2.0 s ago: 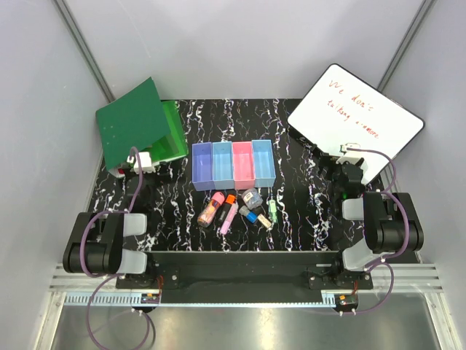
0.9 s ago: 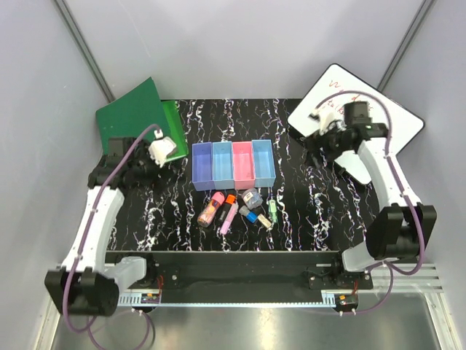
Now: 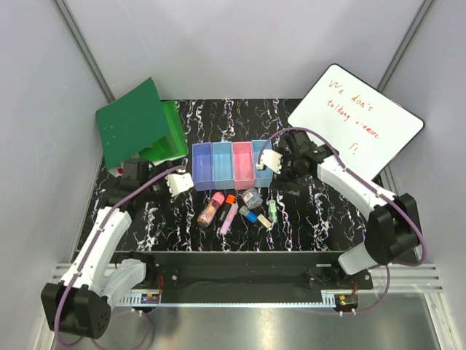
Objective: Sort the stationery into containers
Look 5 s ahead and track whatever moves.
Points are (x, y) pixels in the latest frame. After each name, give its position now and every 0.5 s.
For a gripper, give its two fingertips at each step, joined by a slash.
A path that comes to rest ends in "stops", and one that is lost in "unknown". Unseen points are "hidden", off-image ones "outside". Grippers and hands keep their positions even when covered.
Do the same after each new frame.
purple bin: (203, 166) (203, 166) (203, 166) (202, 162) (202, 156) stops
blue bin: (223, 166) (223, 166) (223, 166) (221, 161) (221, 155) stops
pink bin: (243, 166) (243, 166) (243, 166) (241, 161) (242, 156) stops
light blue bin: (264, 163) (264, 163) (264, 163) (262, 159) (261, 155) stops
robot's left gripper: (170, 176)/(178, 201) (174, 171)/(183, 195) stops
robot's right gripper: (287, 190)/(290, 167) (272, 180)/(272, 160) (265, 185)/(264, 173) (262, 177)/(262, 177) (262, 174)/(262, 174) (261, 176)/(262, 165) (261, 166)/(264, 149) (260, 183)/(267, 166) (273, 215)/(280, 201) (274, 217)/(282, 207) (267, 213)/(277, 204)

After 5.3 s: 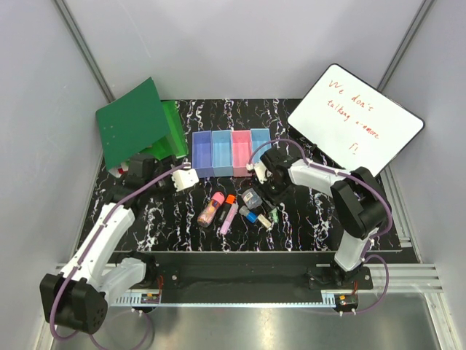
small green highlighter: (273, 211) (278, 210) (282, 206) (281, 174) (272, 154) (265, 147) (265, 149) (265, 150) (265, 150) hidden (265, 150)
robot's right gripper: (269, 211)/(277, 204) (273, 207)/(275, 205) (279, 205)/(281, 203) (275, 170)/(278, 167) (264, 140)/(266, 138) (260, 145)/(262, 143) (259, 146)/(263, 141) (260, 150)/(266, 144) (262, 144)/(266, 139) (268, 164)/(274, 154) (266, 206)/(270, 197)

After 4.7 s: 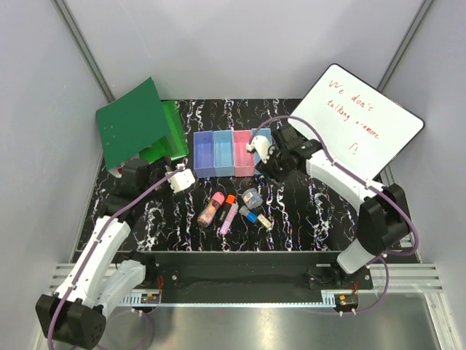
beige eraser: (264, 222) (264, 222) (264, 222) (265, 222) (265, 222) (270, 220) hidden (264, 145) stops
robot's left gripper: (169, 167)/(181, 191) (168, 166)/(180, 191) (169, 167)/(180, 191) (171, 168)/(181, 192) (171, 162)/(183, 186) (171, 161)/(183, 185) (172, 163)/(186, 185) (174, 157)/(189, 178) stops
robot's right gripper: (269, 183)/(274, 174) (268, 215)/(273, 206) (265, 224)/(270, 215) (262, 224)/(266, 217) (261, 218)/(261, 218) (266, 218)/(266, 218) (266, 184)/(266, 184) (265, 137)/(265, 137) (259, 139)/(259, 139) (258, 142)/(261, 140) (257, 146)/(264, 139)

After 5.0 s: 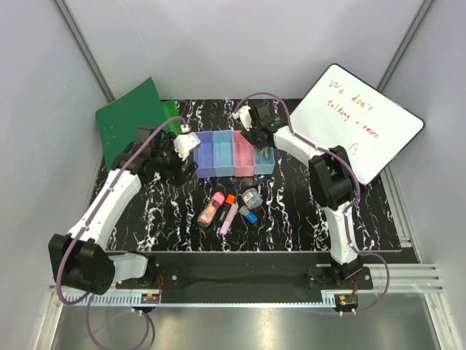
clear tube with pink cap: (210, 209) (210, 209) (210, 209) (210, 209) (210, 209) (209, 208) (208, 203) (206, 196) (203, 188) (194, 172) (192, 177)
robot's left gripper: (177, 157)/(191, 177) (186, 161)/(200, 179) (192, 183)/(208, 198) (200, 191)/(216, 207) (205, 195)/(221, 210) (211, 199)/(218, 205) (210, 200)/(220, 209) (212, 198)/(219, 205) (208, 179)/(216, 187) (196, 156)/(206, 163) (197, 154)/(206, 161)
robot's right gripper: (257, 146)/(264, 139) (265, 131)/(273, 123) (281, 119)/(291, 111) (284, 122)/(295, 114) (286, 124)/(296, 116) (285, 125)/(296, 117) (285, 127)/(296, 119) (286, 132)/(297, 124) (278, 146)/(290, 137) (265, 158)/(276, 148) (263, 159)/(273, 150)

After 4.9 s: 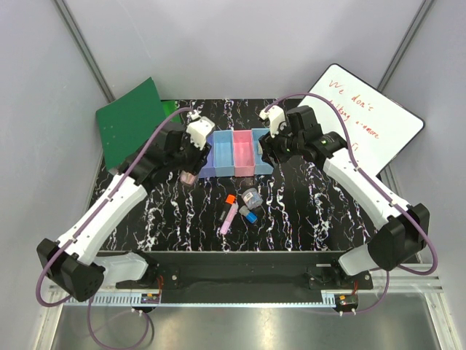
clear tube with pink cap: (193, 170) (189, 201) (195, 190) (201, 159) (206, 144) (206, 143) (207, 146) (207, 149) (205, 149) (204, 154) (204, 156)
robot's left gripper: (197, 154)/(206, 161) (192, 190)/(201, 196) (194, 178)/(204, 183) (196, 146)/(206, 150) (202, 124)/(213, 127) (199, 128)/(209, 131) (203, 136)/(213, 138) (203, 138)/(213, 140) (197, 138)/(207, 139) (194, 147)/(204, 147) (195, 151)/(206, 151)
robot's right gripper: (263, 159)/(273, 150) (263, 159)/(273, 150) (263, 159)/(273, 150) (265, 159)/(275, 149) (266, 158)/(275, 149) (266, 154)/(276, 144) (268, 153)/(278, 143) stops

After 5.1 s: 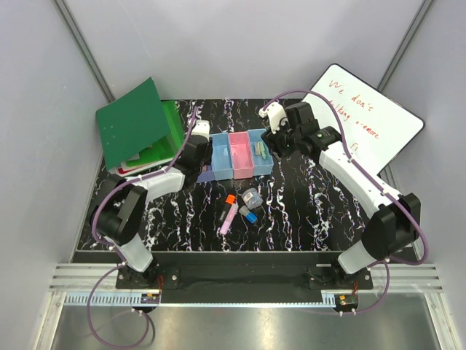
robot's left gripper: (196, 151)/(206, 152) (196, 150)/(206, 151) (198, 141)/(208, 142) (196, 129)/(206, 130) (196, 128)/(206, 129) (194, 125)/(207, 126) (195, 124)/(205, 125) (194, 127)/(204, 128) (195, 131)/(205, 132) (190, 133)/(200, 133) (185, 129)/(203, 129)

